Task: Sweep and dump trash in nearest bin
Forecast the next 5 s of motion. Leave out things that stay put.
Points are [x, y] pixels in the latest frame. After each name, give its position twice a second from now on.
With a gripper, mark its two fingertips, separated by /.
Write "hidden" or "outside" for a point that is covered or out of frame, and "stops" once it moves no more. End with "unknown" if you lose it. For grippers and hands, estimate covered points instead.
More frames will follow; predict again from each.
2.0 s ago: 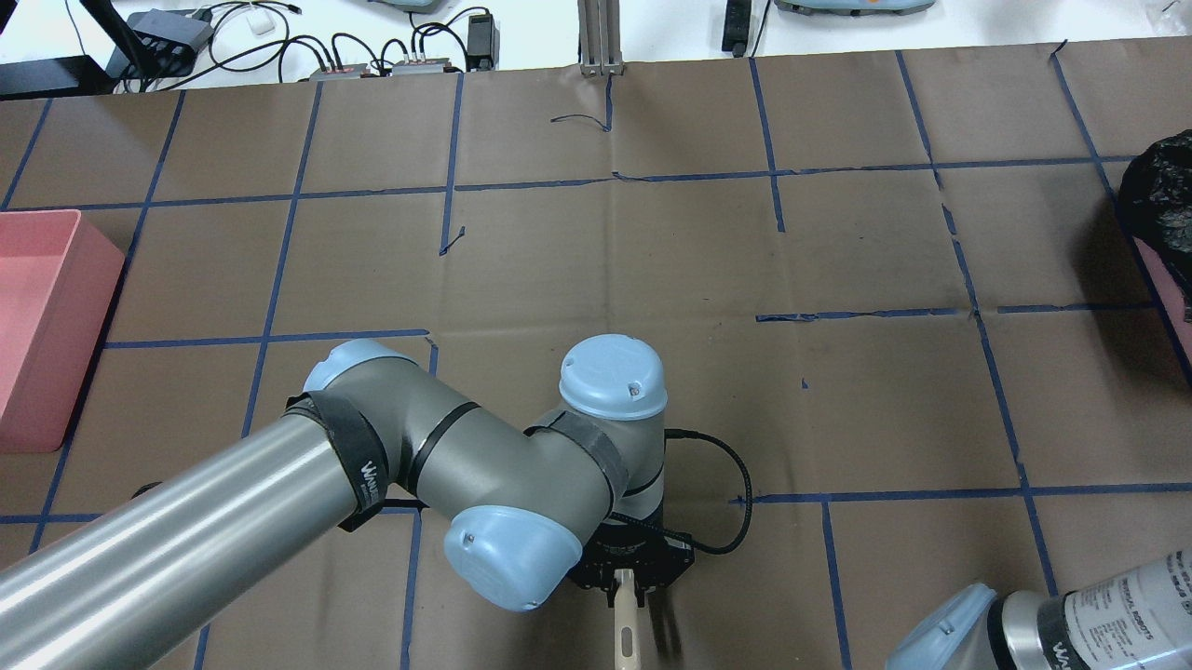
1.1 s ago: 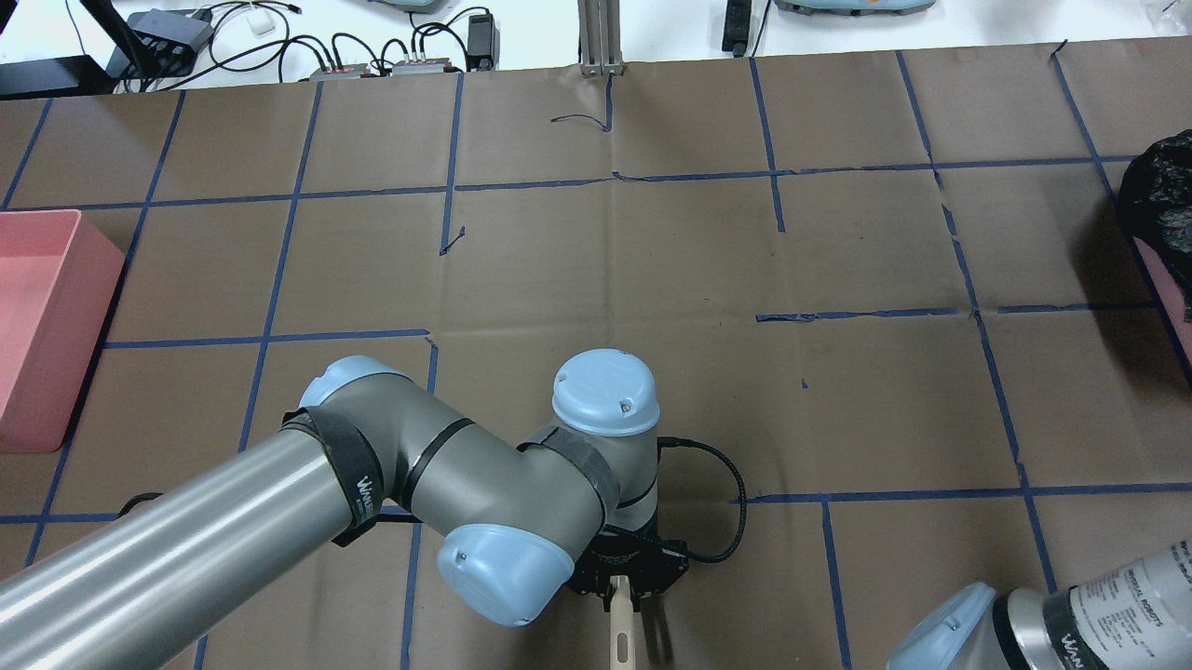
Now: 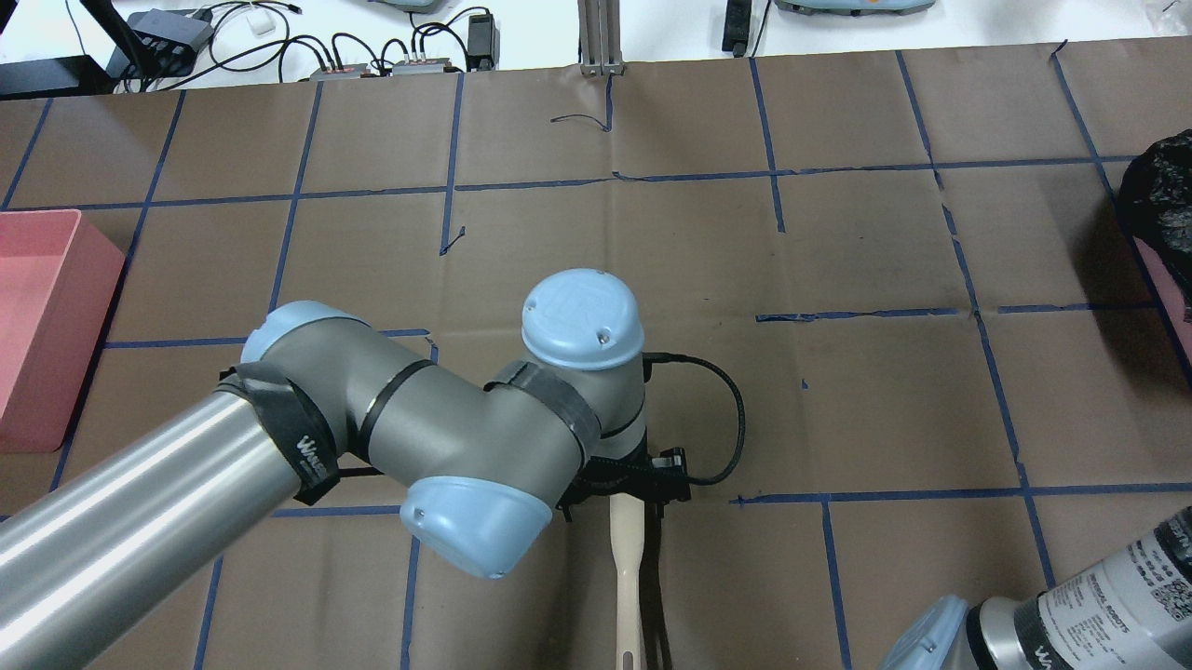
cream dustpan: hidden hidden hidden hidden hidden hidden hidden hidden [1173, 223] [1120, 207] [1022, 179]
robot's left gripper: [573, 516]/[652, 513] [494, 385]/[582, 377] [381, 282]/[474, 284] [278, 273]/[375, 269] [253, 283]/[355, 278] [261, 297]/[361, 294] [268, 315]/[365, 317] [267, 321]/[365, 322] [254, 315]/[355, 316] [235, 311]/[339, 312] [230, 322]/[336, 322]
robot's right gripper: outside outside outside outside outside outside outside outside outside outside [1145, 229]/[1169, 206]

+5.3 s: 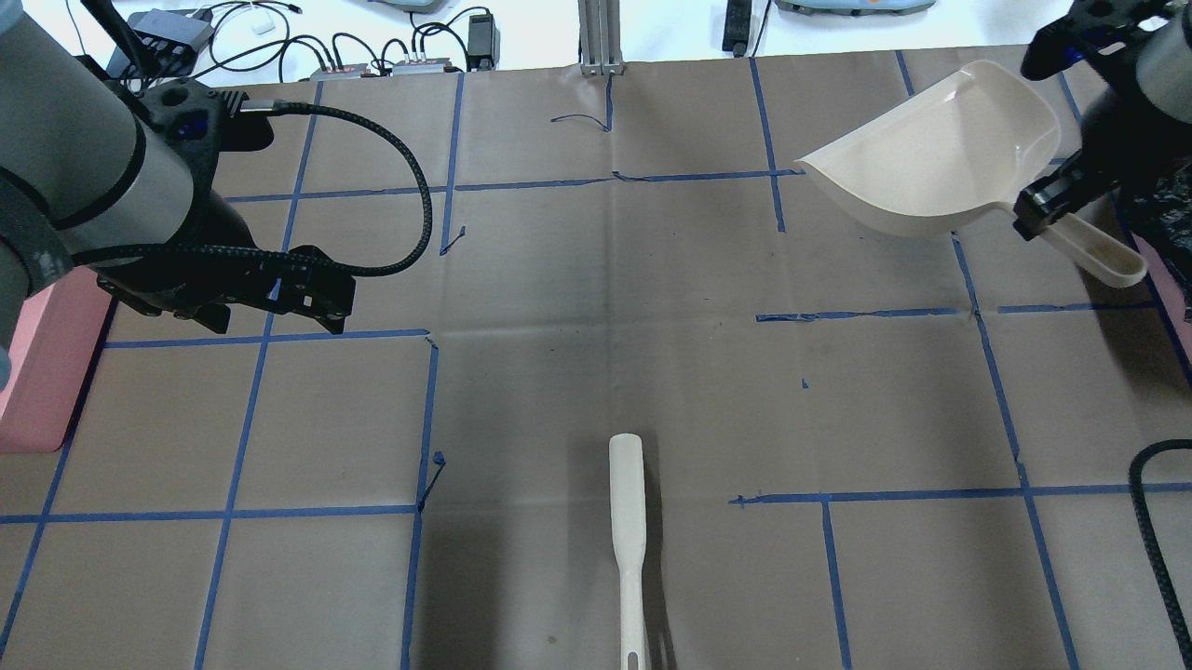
cream dustpan: [959, 160] [823, 167] [708, 184] [620, 203] [613, 216] [612, 220] [606, 222] stops
robot's left gripper: [230, 323]/[336, 323] [230, 298]/[334, 301] [232, 250]/[335, 254] [249, 254]/[349, 257] [264, 248]/[360, 250] stops
robot's right gripper: [1021, 229]/[1048, 214] [862, 230]/[891, 222] [719, 231]/[746, 225] [634, 259]/[659, 254] [625, 274]/[649, 271] [619, 272]/[642, 270] [608, 278]/[631, 276] [606, 279]/[631, 278] [591, 267]/[657, 263] [630, 227]/[704, 221] [769, 203]/[855, 190]

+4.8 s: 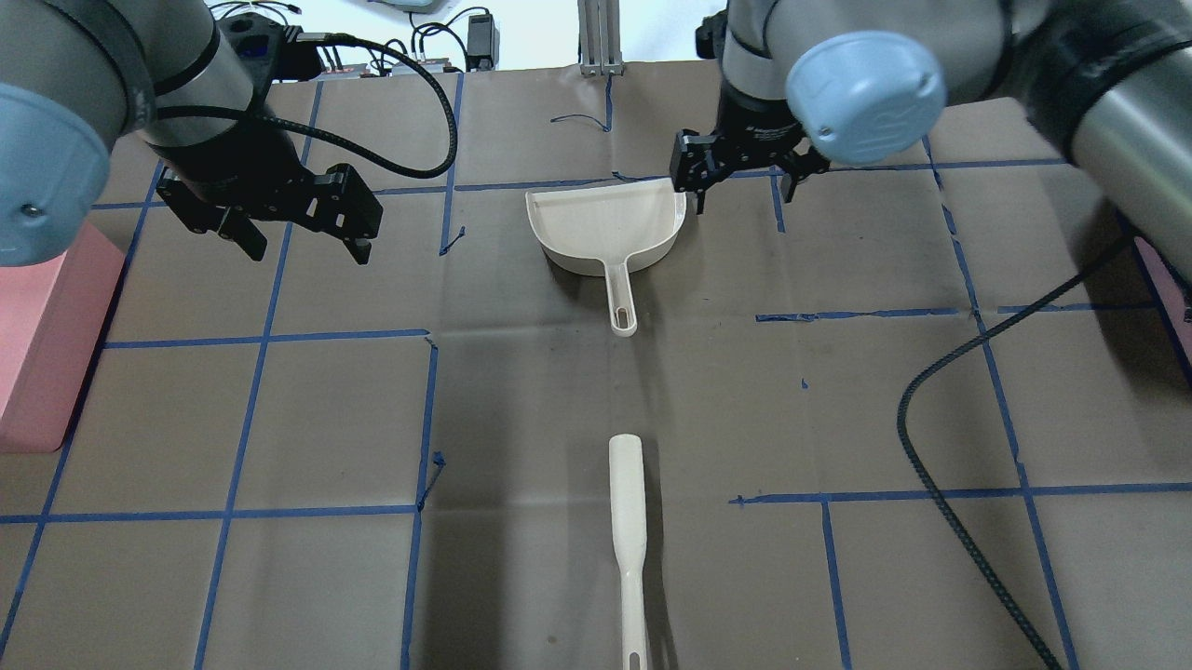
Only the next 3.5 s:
robot's right gripper: [702, 208]/[782, 198] [825, 222]/[915, 207] [889, 249]/[990, 235] [881, 231]/[984, 223] [844, 206]/[944, 194] stops

